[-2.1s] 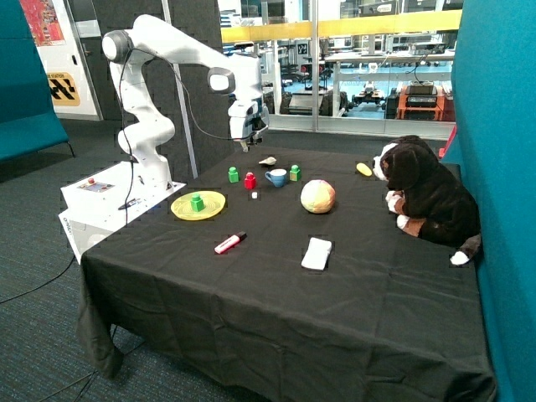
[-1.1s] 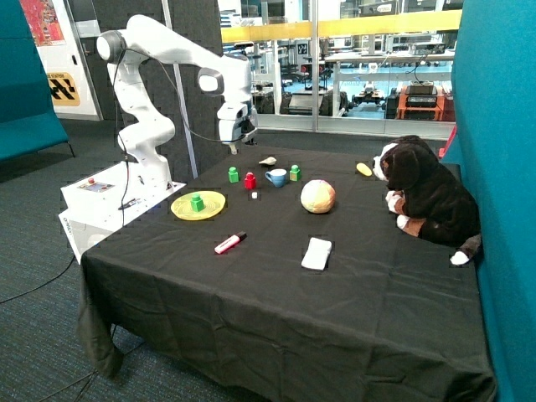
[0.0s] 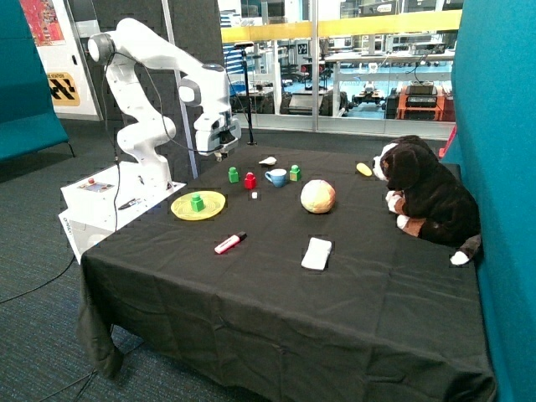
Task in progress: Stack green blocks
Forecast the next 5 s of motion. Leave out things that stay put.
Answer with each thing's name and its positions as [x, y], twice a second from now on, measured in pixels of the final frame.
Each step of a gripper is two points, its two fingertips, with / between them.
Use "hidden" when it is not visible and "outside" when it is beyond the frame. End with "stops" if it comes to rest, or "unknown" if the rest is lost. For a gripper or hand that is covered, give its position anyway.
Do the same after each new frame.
gripper: [222, 160]/[225, 159] [215, 165]/[218, 163] [204, 172]/[213, 166] [198, 176]/[210, 169] [193, 181]/[204, 175] [189, 185]/[200, 180] [188, 188]/[197, 184] [188, 192]/[197, 187] [190, 194]/[198, 189] stops

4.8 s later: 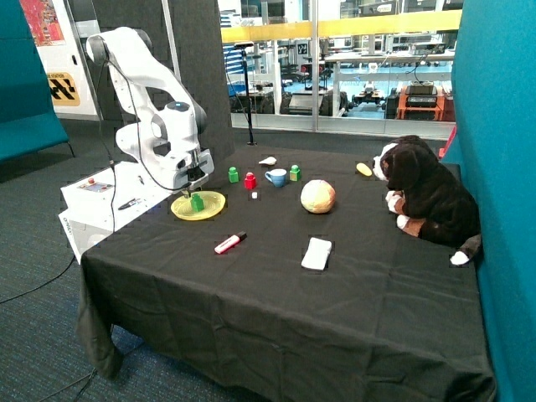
green toy block: [197, 203] [197, 203] [197, 203] [196, 203] [196, 202] [196, 202] [202, 195] [209, 189] [217, 183] [225, 178] [232, 173]
gripper: [189, 197]/[197, 192] [191, 198]/[198, 193] [192, 198]/[198, 195] [191, 198]/[196, 195] [191, 199]/[196, 195] [191, 198]/[196, 195] [195, 192]/[199, 189] [202, 184]/[207, 181] [213, 179]/[217, 176] [222, 174]/[225, 171] [229, 168]/[231, 166]

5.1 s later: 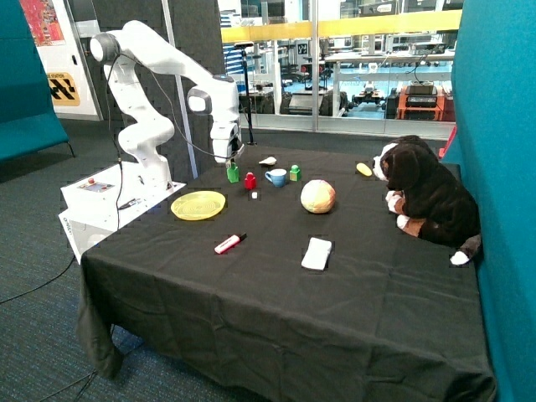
green toy block: [233, 172] [236, 167] [240, 164] [240, 162] [241, 161] [238, 160] [234, 159] stops
gripper: [230, 167]/[232, 165] [234, 163]/[235, 160] [238, 160]/[238, 157] [241, 157]/[241, 155] [239, 157]/[239, 154] [237, 156]/[237, 154] [233, 155]/[233, 153] stops

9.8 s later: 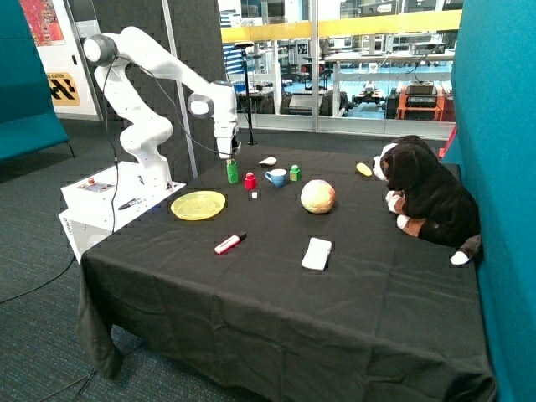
gripper: [230, 163]/[231, 161] [231, 164]/[232, 161] [231, 164]/[232, 161] [232, 164]/[233, 161] [232, 165]/[233, 162] [232, 166]/[234, 159] [234, 159]/[236, 152] [239, 152]/[241, 145] [246, 148]/[247, 145] [253, 146]/[253, 144] [258, 146]/[258, 145]

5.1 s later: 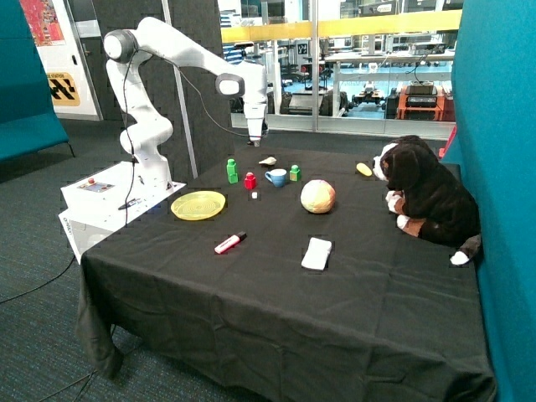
gripper: [258, 146]/[258, 145] [261, 149]/[261, 147] [264, 150]/[264, 148] [267, 151]/[267, 147] [270, 152]/[270, 148] [274, 154]/[274, 150] [278, 156]/[278, 153] [281, 156]/[281, 153] [283, 158]/[282, 154] [283, 159]/[283, 155] [285, 163]/[285, 158]

